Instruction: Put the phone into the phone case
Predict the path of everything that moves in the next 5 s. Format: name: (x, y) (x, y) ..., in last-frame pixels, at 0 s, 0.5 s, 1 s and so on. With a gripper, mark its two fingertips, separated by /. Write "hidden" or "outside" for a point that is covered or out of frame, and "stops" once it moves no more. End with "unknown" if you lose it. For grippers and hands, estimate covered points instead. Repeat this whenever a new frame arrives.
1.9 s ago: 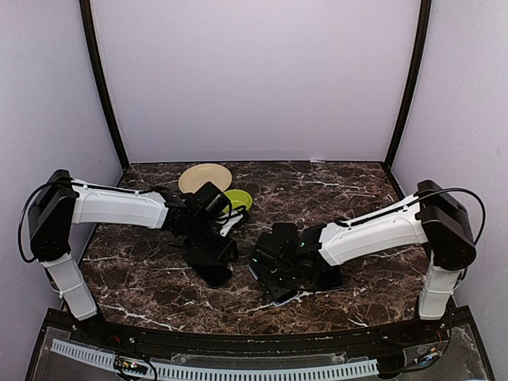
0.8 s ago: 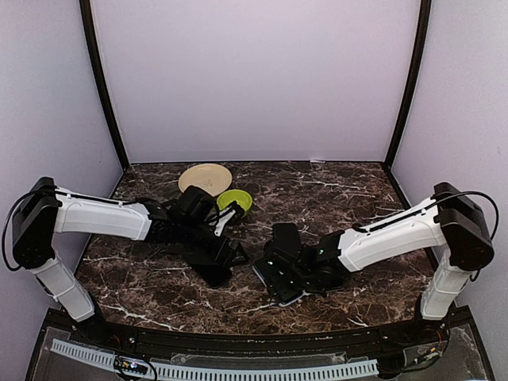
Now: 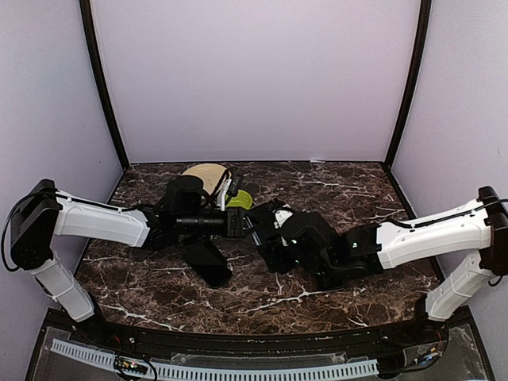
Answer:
phone in light blue case: (264, 230) (266, 247) (259, 261) (260, 263) (260, 264) (257, 245) (258, 249) (258, 247) (260, 221) (261, 216) (262, 211)
left gripper: (254, 230)/(254, 220) (259, 240)/(259, 234) (258, 256)/(258, 251) (256, 259)/(256, 254) (249, 267)/(250, 261) (250, 251)/(251, 247) (251, 254)/(253, 250) (253, 252)/(254, 248) (252, 228)/(253, 224) (245, 247)/(240, 218) (248, 244)/(248, 239)
right gripper: (262, 248)/(272, 240) (267, 267)/(274, 254) (273, 255)/(278, 247) (265, 254)/(266, 248) (266, 254)/(267, 249) (268, 233)/(267, 229) (260, 237)/(260, 232) (258, 236)/(257, 231) (257, 229)/(257, 225) (259, 225)/(259, 221) (260, 221)/(260, 216)

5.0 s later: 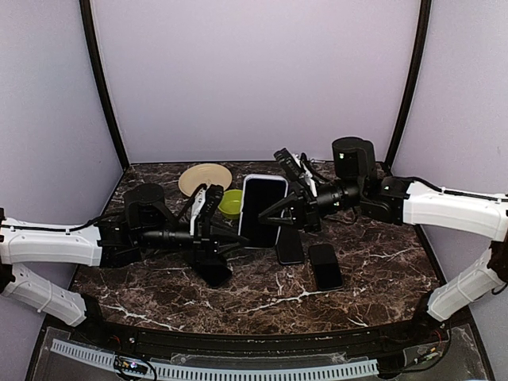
phone in light blue case: (262, 211) (260, 199) (258, 201) (255, 227) (257, 241) (260, 252) stops
left gripper: (248, 244)/(248, 240) (248, 233)/(248, 230) (248, 234)/(248, 230) (223, 221)/(227, 211) (219, 235)/(224, 225) (217, 247)/(221, 238) (208, 239)/(213, 229) (200, 238)/(205, 228) (193, 246)/(196, 234) (194, 255)/(196, 242) (197, 256)/(198, 244)
right gripper: (260, 221)/(260, 216) (258, 221)/(258, 217) (260, 225)/(260, 219) (262, 245)/(260, 240) (267, 247)/(263, 240) (272, 249)/(267, 241) (266, 268)/(260, 263) (263, 267)/(257, 260) (240, 276)/(229, 266) (223, 288)/(208, 273) (225, 290)/(210, 275)

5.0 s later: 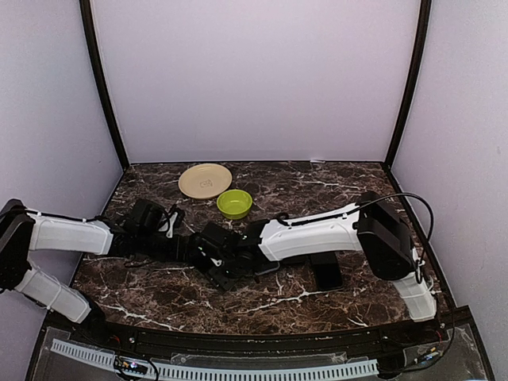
black phone: (210, 265) (230, 272) (233, 258) (227, 231) (218, 189) (212, 156) (218, 151) (220, 150) (246, 155) (280, 163) (292, 176)
left gripper: (197, 256)/(198, 244) (207, 256)/(208, 248) (215, 256)/(216, 250) (218, 244)/(219, 239) (211, 206)/(210, 200) (207, 175)/(204, 169) (212, 170)/(208, 165) (214, 169)/(210, 164) (217, 193)/(219, 184) (206, 228)/(212, 218) (191, 247)/(194, 241)
right gripper: (225, 290)/(210, 275) (252, 296)/(244, 280) (242, 282)/(239, 268) (232, 257)/(229, 242) (253, 224)/(239, 200) (260, 190)/(241, 163) (221, 151)/(217, 143) (213, 147)/(212, 141) (236, 153)/(234, 147) (268, 166)/(266, 159) (279, 181)/(276, 174)

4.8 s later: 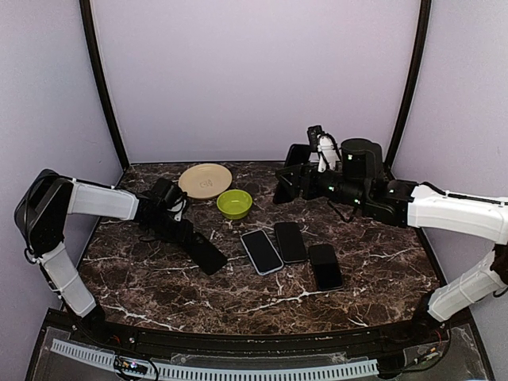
black phone: (291, 174) (293, 181) (286, 213) (260, 269) (248, 295) (249, 297) (254, 298) (259, 298) stops
black phone case: (204, 253) (219, 264) (241, 286) (249, 296) (248, 297) (249, 297) (254, 298) (259, 298) stops
left gripper: (188, 242)/(191, 237) (196, 257)/(201, 251) (214, 279)/(220, 271) (211, 278)/(219, 265) (200, 276)/(208, 259) (202, 277)/(210, 261) (202, 279)/(211, 263) (205, 281)/(214, 266) (217, 296)/(225, 288) (224, 298)/(234, 290) (226, 295)/(236, 288)
right gripper: (279, 179)/(276, 171) (279, 186)/(277, 180) (273, 223)/(270, 217) (258, 278)/(250, 268) (251, 303)/(238, 289) (253, 305)/(239, 290) (258, 311)/(245, 296) (257, 314)/(242, 299) (275, 298)/(267, 291) (279, 297)/(273, 289) (276, 304)/(266, 293)

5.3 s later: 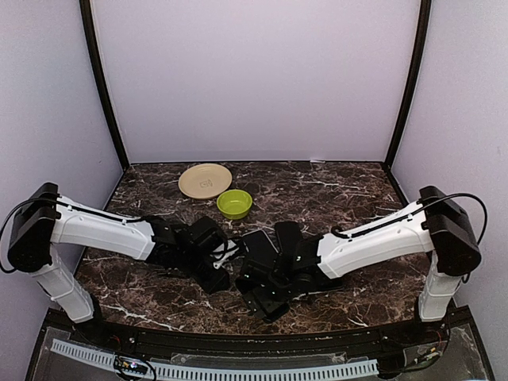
black phone: (261, 296) (261, 296) (261, 293) (247, 237) (243, 221) (243, 229) (242, 259) (246, 276) (249, 281) (253, 272) (254, 261)
black phone case: (261, 296) (261, 296) (261, 293) (247, 237) (243, 221) (243, 229) (242, 259) (246, 276) (249, 281) (253, 272) (254, 261)
left gripper: (221, 291)/(229, 285) (220, 287)/(228, 279) (220, 284)/(227, 275) (231, 253)/(222, 239) (238, 235)/(236, 227) (240, 234)/(240, 228) (239, 261)/(238, 255) (241, 283)/(241, 276) (244, 285)/(244, 280) stops
right gripper: (266, 317)/(251, 302) (266, 321)/(253, 305) (268, 316)/(255, 300) (257, 265)/(254, 253) (253, 257)/(250, 242) (252, 265)/(252, 248) (247, 276)/(250, 263) (244, 276)/(245, 267) (243, 273)/(243, 267) (247, 261)/(246, 256) (251, 248)/(251, 243)

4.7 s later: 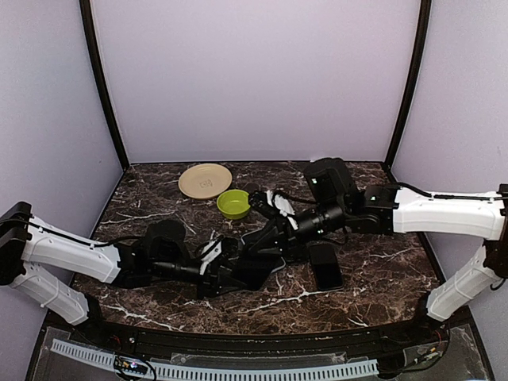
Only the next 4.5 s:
black phone: (256, 264) (251, 253) (242, 232) (239, 240) (232, 263) (234, 268) stops
black phone case: (256, 264) (251, 253) (242, 232) (239, 240) (232, 263) (234, 268) stops
left gripper: (245, 288)/(245, 283) (245, 281)/(245, 276) (244, 265)/(244, 261) (236, 257)/(222, 233) (201, 248)/(210, 236) (200, 258)/(207, 247) (185, 246)/(188, 232) (164, 224)/(162, 206) (145, 219)/(142, 200) (141, 233)/(139, 216)
right gripper: (249, 252)/(248, 247) (251, 244)/(251, 240) (250, 235)/(249, 230) (248, 243)/(247, 238) (240, 261)/(237, 255) (243, 260)/(240, 254) (289, 235)/(286, 226) (354, 198)/(351, 185) (389, 232)/(388, 215) (392, 224)/(391, 208)

